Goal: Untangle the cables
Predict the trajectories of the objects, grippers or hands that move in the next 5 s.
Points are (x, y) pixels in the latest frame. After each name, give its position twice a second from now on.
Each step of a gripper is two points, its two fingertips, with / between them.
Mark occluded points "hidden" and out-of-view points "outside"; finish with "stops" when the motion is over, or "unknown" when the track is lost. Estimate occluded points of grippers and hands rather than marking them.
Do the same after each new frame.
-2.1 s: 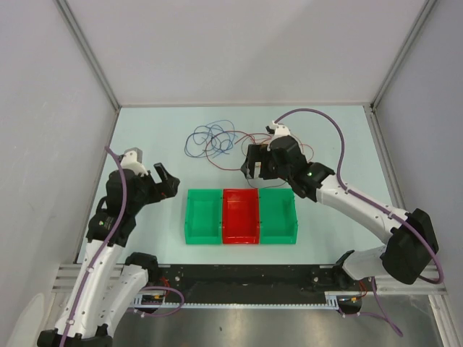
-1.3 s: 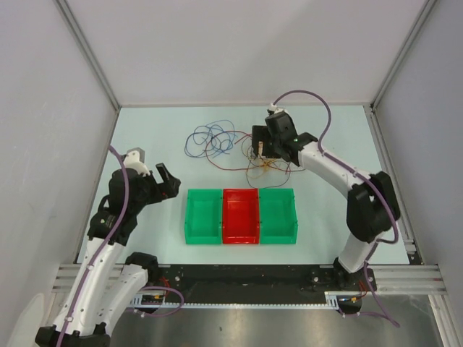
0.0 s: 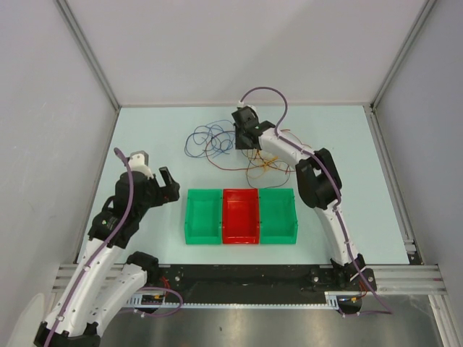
dark brown cable: (265, 165) (262, 161) (247, 124) (242, 110) (245, 113) (248, 154) (250, 177) (256, 193) (268, 218) (267, 224) (252, 209)
robot's right gripper: (239, 147)/(243, 146) (234, 141)/(234, 141) (225, 68)/(225, 68) (221, 66)/(221, 66) (256, 58)/(256, 58) (229, 137)/(229, 137) (251, 163)/(251, 163) (247, 201)/(247, 201) (264, 235)/(264, 235) (267, 241)/(267, 241) (239, 208)/(239, 208)

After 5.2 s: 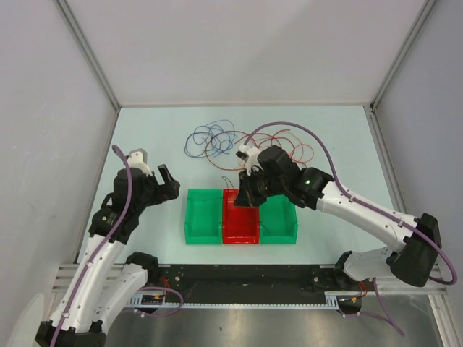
dark brown cable: (247, 203) (243, 197) (241, 196) (245, 203) (245, 207) (246, 206) (248, 206) (248, 205) (245, 200) (242, 194) (250, 194)
robot's right gripper: (235, 203)/(235, 203) (230, 194)/(230, 194) (222, 186)/(222, 186) (245, 211)/(245, 211) (241, 220)/(248, 218) (245, 186)/(262, 183) (262, 190)/(272, 190) (265, 193)/(265, 193) (258, 173)/(258, 173) (245, 173)/(245, 173) (254, 168)/(254, 168)

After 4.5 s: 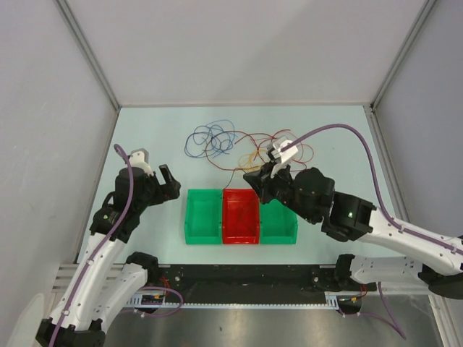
dark brown cable: (242, 194) (250, 194) (256, 195) (260, 197) (259, 200) (247, 203) (241, 213) (239, 221) (239, 222) (239, 223) (239, 219)
robot's right gripper: (245, 174)/(245, 174) (252, 168)/(252, 168) (266, 172)/(266, 172) (264, 178)/(264, 178) (274, 178)/(274, 178) (257, 182)/(257, 182) (243, 186)/(243, 186) (237, 189)/(237, 189) (230, 181)/(230, 181) (229, 200)/(229, 200) (235, 198)/(235, 198)

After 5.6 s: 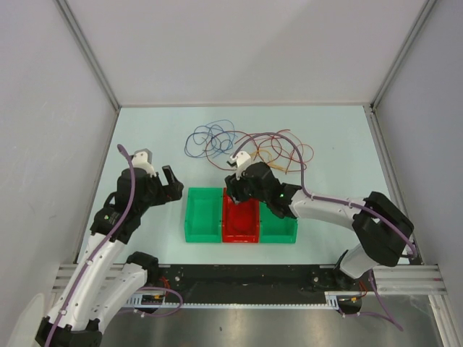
light blue cable: (218, 138) (218, 138) (218, 138) (218, 138) (218, 138) (218, 138) (218, 137) (220, 131) (224, 110) (241, 131) (247, 125)
robot's left gripper: (158, 190)/(181, 185) (159, 190)/(182, 185) (158, 190)/(182, 185) (159, 190)/(182, 185) (159, 190)/(183, 185) (160, 190)/(183, 186) (161, 191)/(185, 187) (162, 192)/(186, 188) (166, 183)/(188, 179) (192, 139)/(212, 142) (211, 123)/(231, 135)
robot's right gripper: (227, 191)/(236, 184) (241, 169)/(257, 162) (246, 154)/(264, 151) (224, 139)/(238, 138) (226, 131)/(241, 127) (226, 130)/(241, 126) (230, 126)/(234, 125) (230, 124)/(230, 124) (236, 61)/(236, 61) (255, 73)/(255, 73) (259, 91)/(259, 91)

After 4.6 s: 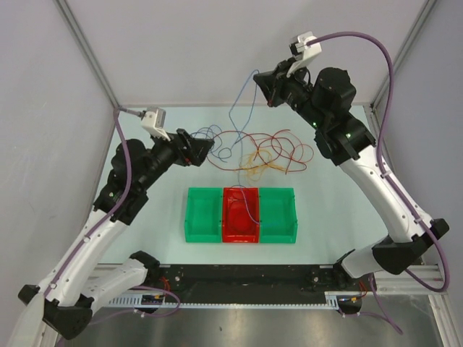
light blue cable: (244, 137) (247, 124) (242, 150) (218, 159) (192, 158) (181, 166) (193, 175) (199, 191) (202, 206) (202, 210) (202, 213)
robot's left gripper: (193, 136)/(213, 140) (211, 121)/(232, 133) (238, 118)/(238, 118) (210, 118)/(210, 118) (169, 129)/(169, 129) (167, 146)/(167, 146) (180, 155)/(180, 155) (182, 170)/(182, 170) (188, 190)/(188, 190) (195, 205)/(195, 205) (201, 218)/(201, 218)
robot's right gripper: (256, 75)/(256, 75) (259, 92)/(259, 92) (259, 101)/(259, 101) (247, 128)/(247, 128) (201, 162)/(205, 158) (223, 170)/(244, 154) (259, 159)/(283, 150) (259, 163)/(282, 153) (257, 164)/(280, 155) (254, 169)/(276, 160) (254, 171)/(276, 162)

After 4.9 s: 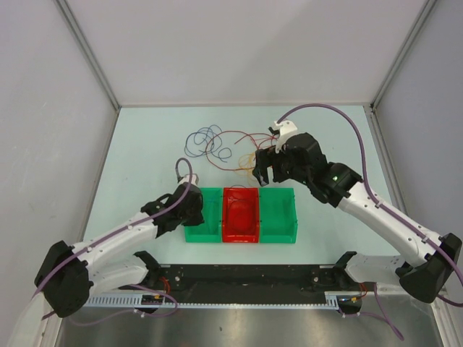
dark blue cable: (207, 143) (207, 143) (207, 143) (207, 143) (207, 143) (207, 143) (207, 143) (207, 143) (207, 143) (206, 138) (205, 116)
robot's left gripper: (202, 217)/(202, 217) (192, 211)/(209, 210) (187, 188)/(207, 186) (181, 164)/(205, 158) (193, 135)/(215, 129) (192, 135)/(206, 124) (208, 141)/(215, 128) (207, 134)/(212, 122) (205, 133)/(208, 125) (206, 130)/(206, 130) (204, 55)/(204, 55)
robot's right gripper: (254, 171)/(276, 162) (255, 173)/(277, 164) (256, 170)/(278, 161) (273, 175)/(297, 171) (280, 182)/(302, 183) (272, 191)/(295, 190) stops

